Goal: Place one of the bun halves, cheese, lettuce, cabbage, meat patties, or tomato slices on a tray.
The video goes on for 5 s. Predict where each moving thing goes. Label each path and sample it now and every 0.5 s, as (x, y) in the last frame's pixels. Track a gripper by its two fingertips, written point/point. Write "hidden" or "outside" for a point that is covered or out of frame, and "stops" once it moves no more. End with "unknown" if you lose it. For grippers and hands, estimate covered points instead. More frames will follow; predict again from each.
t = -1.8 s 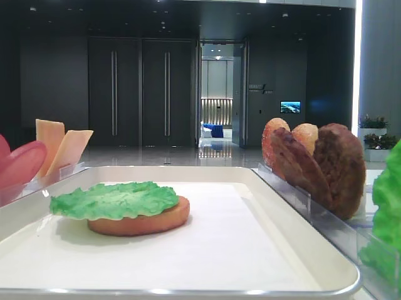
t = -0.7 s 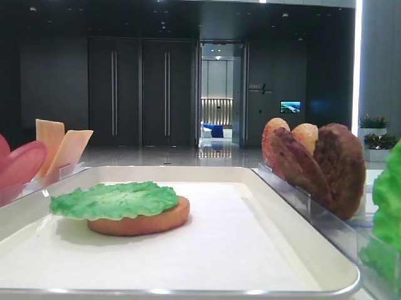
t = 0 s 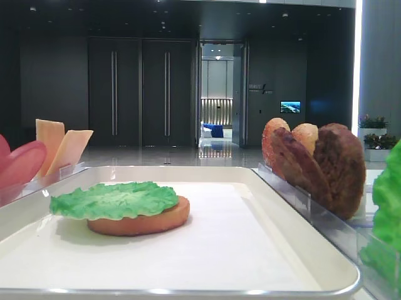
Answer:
red tomato slice: (16, 173) (16, 173) (16, 173) (16, 173) (16, 173) (16, 173) (24, 159) (39, 135) (53, 110) (133, 99) (155, 119)
robot's left gripper: outside outside outside outside/(20, 62) outside/(50, 93) (14, 137)/(63, 135) (5, 160)/(46, 160) (19, 147)/(24, 147) (53, 94)/(58, 93) (131, 84)/(136, 83) (153, 102)/(158, 100)

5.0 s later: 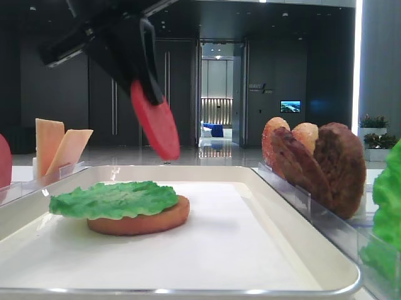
red tomato slice: (155, 119) (145, 141) (138, 160) (137, 163) (116, 182) (103, 195) stops
robot's left gripper: (153, 102)/(158, 100) (142, 124)/(147, 122) (136, 139)/(140, 137) (134, 146)/(140, 143) (100, 157)/(129, 149) (51, 110)/(97, 101) (57, 13)/(107, 3) outside outside stops

